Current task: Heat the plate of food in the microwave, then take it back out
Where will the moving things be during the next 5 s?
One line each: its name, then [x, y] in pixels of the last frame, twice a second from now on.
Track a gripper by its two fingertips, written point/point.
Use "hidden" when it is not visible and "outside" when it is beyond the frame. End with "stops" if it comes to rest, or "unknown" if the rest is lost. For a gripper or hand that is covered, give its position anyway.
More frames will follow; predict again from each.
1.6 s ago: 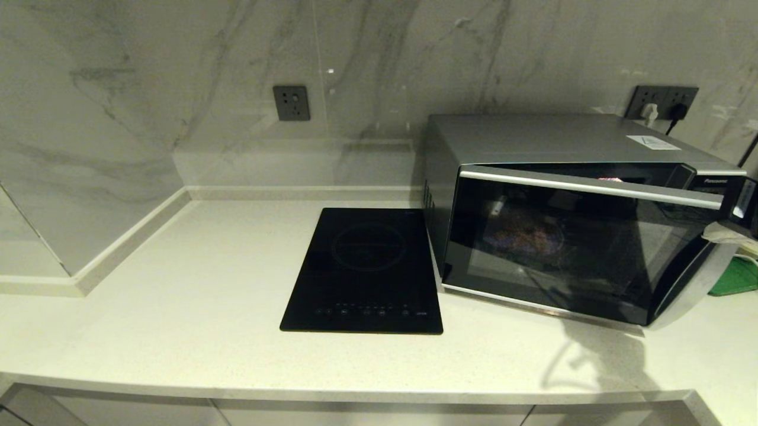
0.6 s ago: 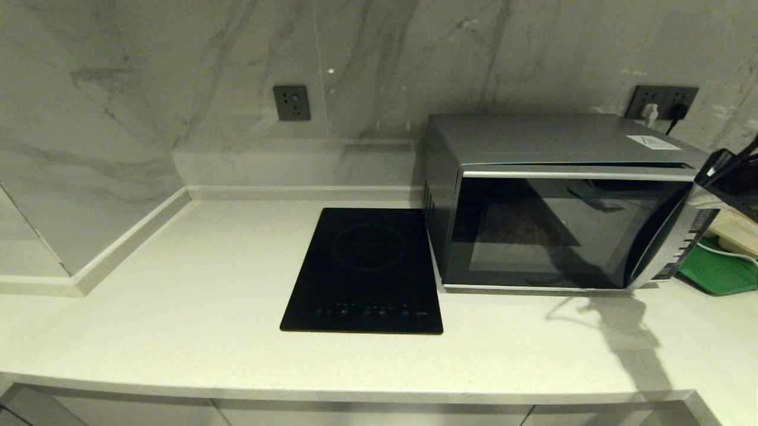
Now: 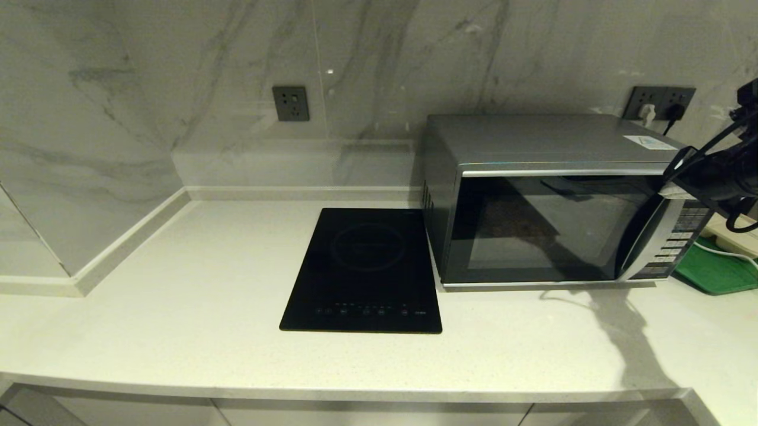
robot's right gripper: [661, 191]/[663, 192] [655, 198]/[657, 199] [696, 225]/[698, 226] outside [748, 313]/[749, 314] [711, 307]/[712, 308] [672, 293]/[672, 293] [660, 285]/[660, 285] [662, 276]/[662, 277] [660, 275]/[660, 276] [656, 274]/[657, 275]

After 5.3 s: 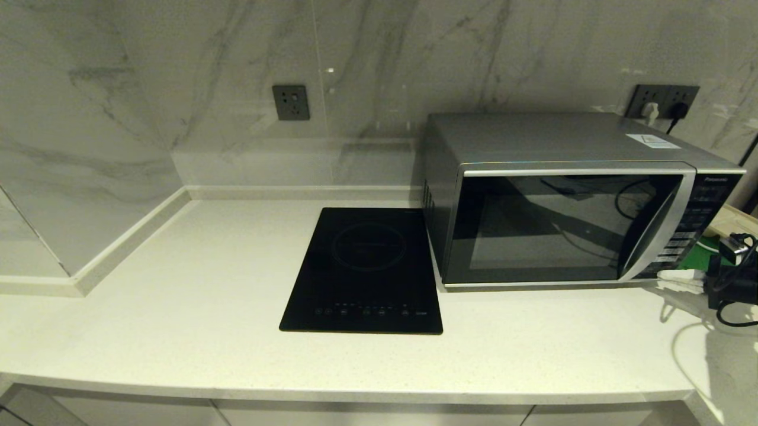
robot's right gripper: [656, 274]/[656, 275] [658, 278]/[658, 279] [678, 283]/[678, 284] [657, 236]/[658, 237] [635, 184]/[637, 185] outside outside outside outside outside outside

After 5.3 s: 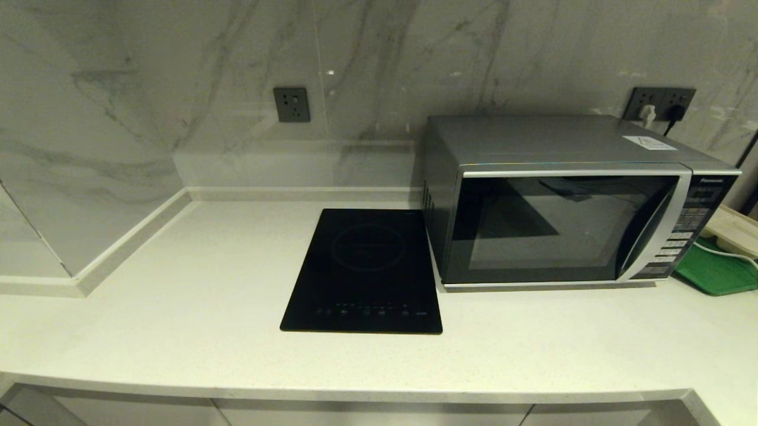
robot's right gripper: outside outside outside outside [726, 247]/[728, 247] [657, 245]/[667, 246] [648, 243]/[699, 249] [644, 233]/[705, 244] [645, 233]/[709, 245] [647, 232]/[710, 245] [653, 231]/[715, 246]

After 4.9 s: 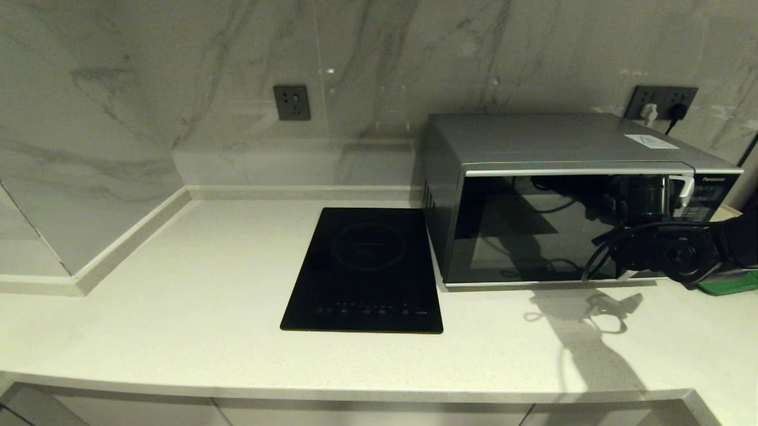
microwave door with silver handle: [564, 227] [566, 226] [568, 227] [568, 227] [568, 227] [568, 227] [569, 227] [571, 228] [576, 232] [581, 236] [586, 239]
robot's right gripper: [649, 231]/[711, 245] [657, 232]/[718, 248] [663, 239]/[725, 260] [671, 237]/[743, 262] [647, 234]/[718, 253] [640, 231]/[704, 249] [651, 234]/[714, 253] [662, 235]/[726, 256] [675, 238]/[742, 263] [689, 244]/outside [632, 255]/[701, 271]

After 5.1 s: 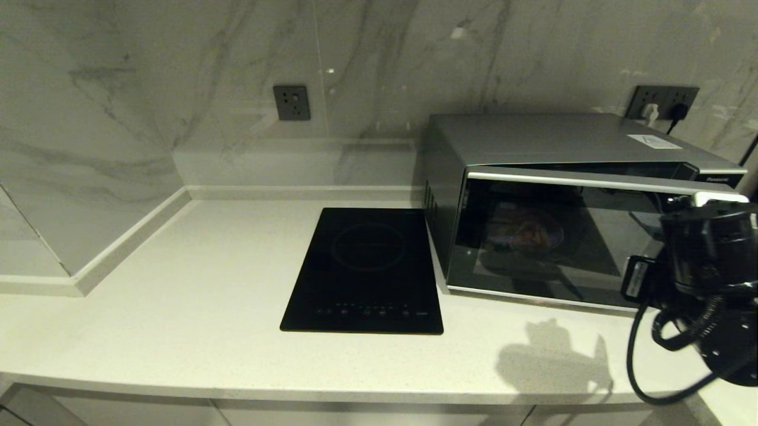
microwave door with silver handle: [586, 239] [586, 239] [586, 239] [586, 239] [587, 240] [591, 244] [595, 249] [599, 255] [604, 265] [605, 275] [603, 290]
robot's right gripper: [636, 259]/[701, 273] outside [756, 148]/outside [684, 145]/[686, 145] [651, 168]/[652, 169] [653, 174]/[655, 174] [665, 181]/[666, 181] [689, 181]/[691, 182] [696, 196]/[698, 197] [686, 225]/[688, 225] [680, 234]/[682, 234]

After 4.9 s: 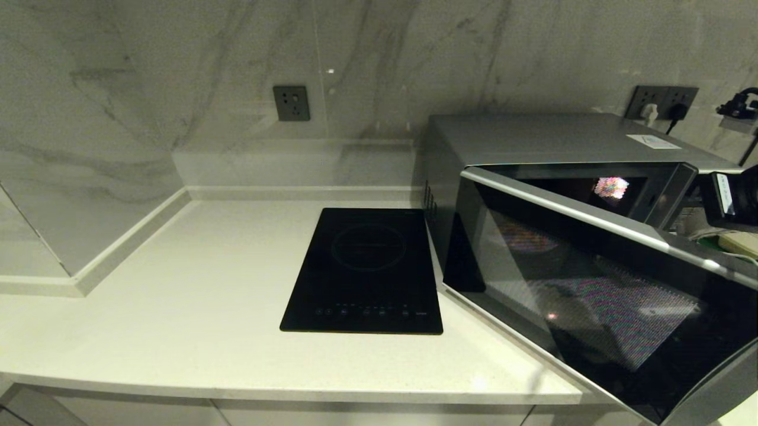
microwave door with silver handle: [604, 289] [595, 300] [583, 307] [567, 313] [543, 315] [520, 315] stops
robot's right gripper: [681, 233]/[683, 233] [673, 246]/[675, 246] [665, 268]/[667, 268] [633, 286]/[634, 285] [621, 295]/[622, 295] [606, 264]/[608, 264] [552, 237]/[553, 238] [540, 234]/[564, 251] [543, 237]/[578, 264] [542, 245]/[580, 275] [536, 252]/[575, 282]

